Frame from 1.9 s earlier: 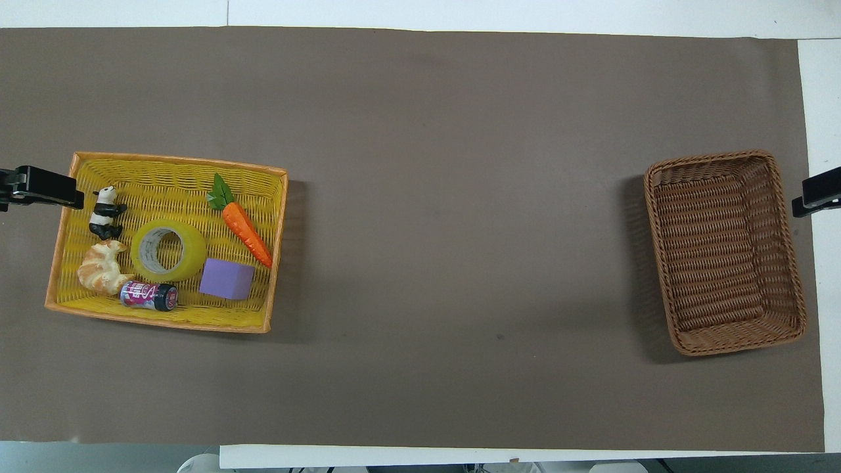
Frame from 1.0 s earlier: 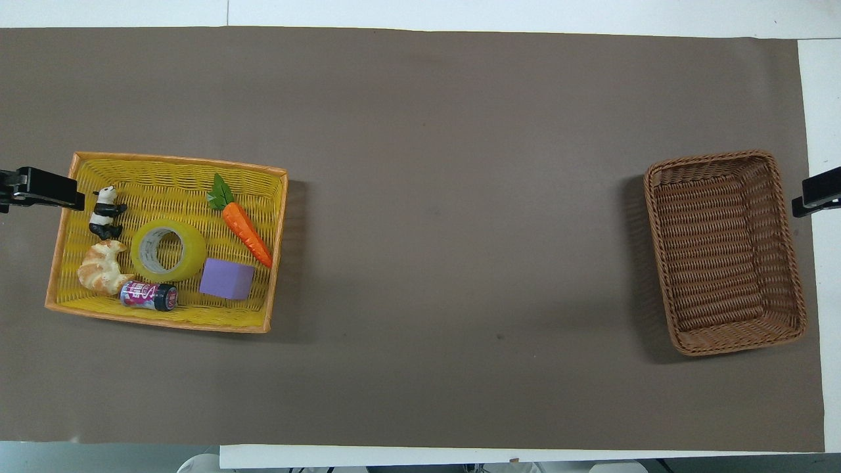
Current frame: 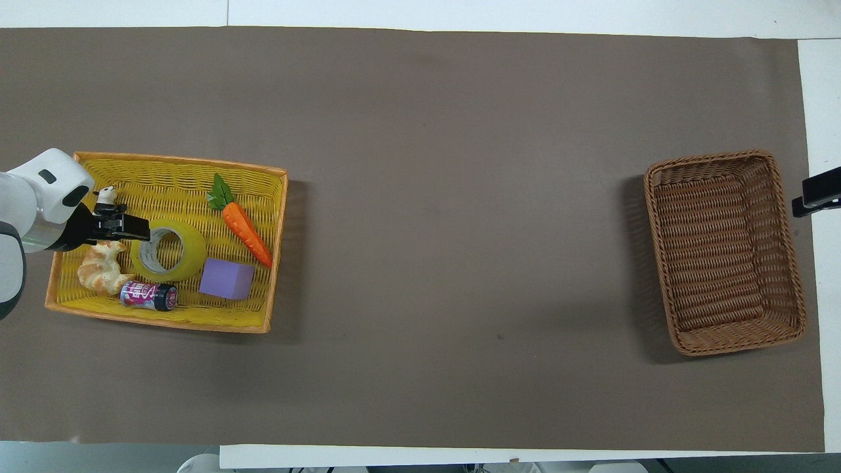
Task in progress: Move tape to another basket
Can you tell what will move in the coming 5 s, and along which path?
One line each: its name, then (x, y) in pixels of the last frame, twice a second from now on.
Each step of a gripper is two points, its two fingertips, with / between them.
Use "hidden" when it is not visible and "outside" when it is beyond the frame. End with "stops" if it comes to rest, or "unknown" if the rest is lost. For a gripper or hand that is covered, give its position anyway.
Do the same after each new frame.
yellow tape roll: (168, 250) (168, 250) (168, 250) (170, 250) (161, 233) (231, 172) (328, 169) (350, 164) (356, 160) stops
robot's left gripper: (142, 236)/(92, 240) (154, 244)/(109, 249) (157, 248)/(127, 251) (163, 252)/(140, 254) (150, 241)/(139, 242) (191, 175)/(180, 179) (322, 181)/(311, 185) (339, 175)/(329, 181) stops
robot's right gripper: outside/(799, 208) outside/(799, 208) outside/(799, 208) outside/(799, 208) outside/(799, 208) outside/(799, 208) outside/(799, 208) outside/(791, 208) (737, 202)/(683, 208) (590, 183)/(560, 174) (464, 175)/(432, 158)

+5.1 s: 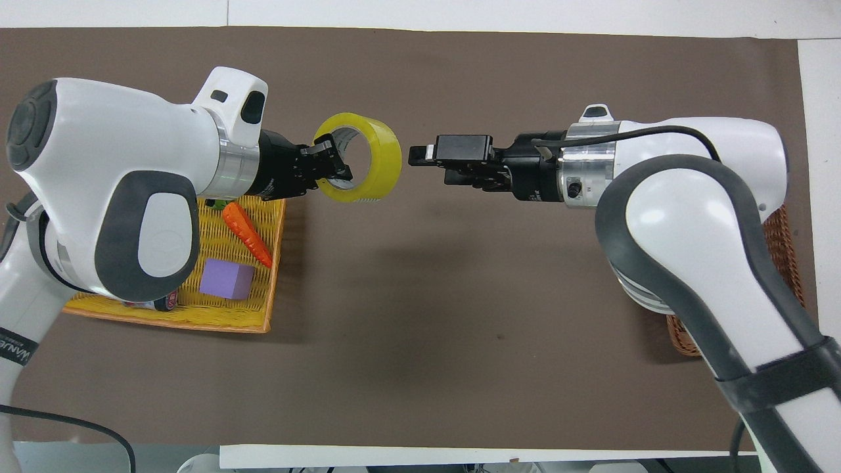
yellow tape roll: (357, 158) (357, 156) (357, 156) (358, 158) (358, 157) (357, 156) (357, 156) (367, 154) (435, 138) (564, 159) (670, 225)
robot's left gripper: (343, 171)/(333, 178) (343, 171)/(333, 177) (343, 171)/(333, 177) (344, 172)/(334, 178) (345, 172)/(335, 179) (344, 171)/(333, 178) (344, 171)/(333, 178) (352, 160)/(310, 187) (213, 155)/(161, 186) (67, 152)/(14, 175) (37, 161)/outside
robot's right gripper: (447, 175)/(415, 157) (429, 172)/(394, 160) (407, 167)/(367, 159) (405, 167)/(366, 159) (398, 169)/(360, 162) (389, 166)/(366, 161) (389, 166)/(366, 161) (390, 166)/(367, 161) (461, 150)/(446, 141) (588, 168)/(580, 157) (692, 228)/(690, 223)

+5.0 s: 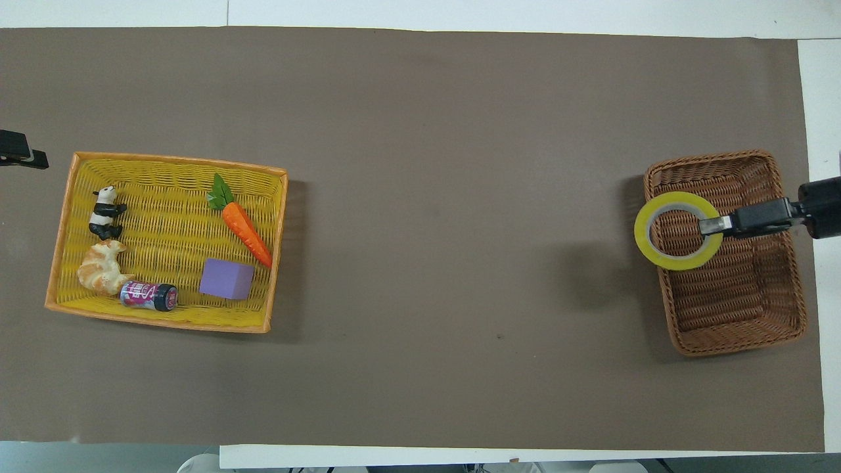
yellow tape roll: (678, 230) (719, 257) (728, 264) (712, 263) (712, 264) (715, 262) (714, 256) stops
robot's left gripper: (36, 162)/outside (64, 169)/(2, 186) (66, 194)/outside (79, 190)/(10, 192) (71, 190)/(2, 193) stops
robot's right gripper: (699, 233)/(697, 229) (753, 263)/(754, 263) (747, 261)/(748, 261) (729, 258)/(729, 260) (727, 259)/(727, 262) (735, 257)/(734, 262) (747, 245)/(742, 254) (775, 216)/(748, 238) (817, 212)/(760, 222) outside/(804, 223) outside/(805, 227)

